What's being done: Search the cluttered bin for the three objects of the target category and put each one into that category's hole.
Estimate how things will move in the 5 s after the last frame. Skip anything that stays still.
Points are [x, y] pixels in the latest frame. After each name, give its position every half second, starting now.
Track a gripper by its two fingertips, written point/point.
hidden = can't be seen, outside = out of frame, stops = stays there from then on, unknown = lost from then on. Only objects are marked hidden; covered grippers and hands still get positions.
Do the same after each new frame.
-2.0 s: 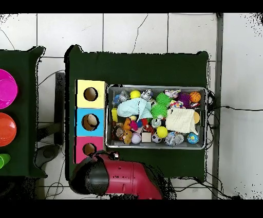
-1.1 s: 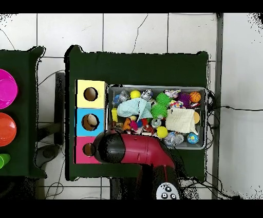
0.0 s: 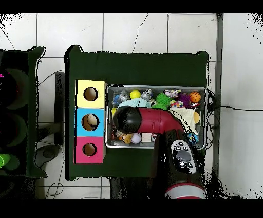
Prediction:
gripper: [129, 115]/[137, 114] [127, 107]/[135, 106] [127, 98]/[135, 97] [126, 91]/[134, 90] [125, 92]/[133, 92] [121, 96]/[128, 95] [118, 98]/[126, 96] stops

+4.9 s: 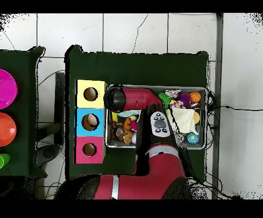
gripper: [118, 96]/[126, 95] [122, 95]/[122, 95] [122, 95]/[122, 95] [123, 92]/[123, 92] [125, 88]/[125, 88] [127, 87]/[127, 87] [128, 93]/[131, 93] [129, 97]/[137, 96] [129, 95]/[138, 95] [124, 95]/[133, 97] [127, 93]/[135, 96]

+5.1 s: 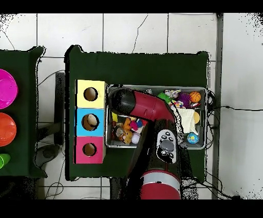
yellow ball: hidden [136, 95] [136, 95] [135, 95] [133, 95] [132, 95] stops
gripper: [127, 93]/[135, 96] [132, 92]/[140, 95] [133, 94]/[140, 98] [130, 93]/[137, 97] [122, 93]/[129, 96] [119, 93]/[126, 96] [121, 94]/[128, 97] [121, 94]/[127, 98] [118, 94]/[125, 98] stops

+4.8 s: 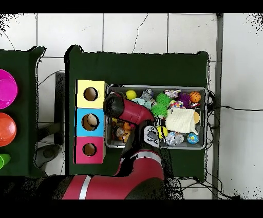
gripper: [119, 95]/[123, 97] [118, 95]/[123, 97] [118, 97]/[122, 99] [115, 101]/[120, 103] [115, 104]/[121, 106] [113, 106]/[119, 108] [104, 106]/[111, 108] [94, 108]/[100, 109] [91, 109]/[97, 111] [93, 115]/[99, 116] [92, 118]/[98, 119]

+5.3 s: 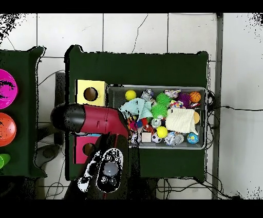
gripper: [91, 118]/[97, 120] [90, 121]/[96, 122] [89, 123]/[95, 125] [89, 124]/[95, 125] [89, 124]/[95, 125] [88, 124]/[95, 125] [87, 124]/[95, 126] [86, 124]/[94, 126] [85, 118]/[94, 120] [87, 106]/[96, 108] [91, 102]/[100, 104]

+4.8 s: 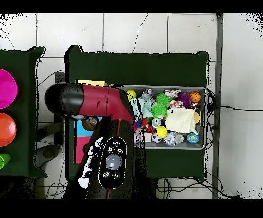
gripper: [89, 103]/[98, 105] [100, 99]/[109, 101] [121, 90]/[130, 92] [142, 85]/[152, 88] [158, 85]/[167, 88] [167, 88]/[177, 89] [170, 95]/[180, 95] [163, 100]/[172, 99] [158, 103]/[167, 101] [160, 101]/[169, 99] [167, 100]/[176, 99]

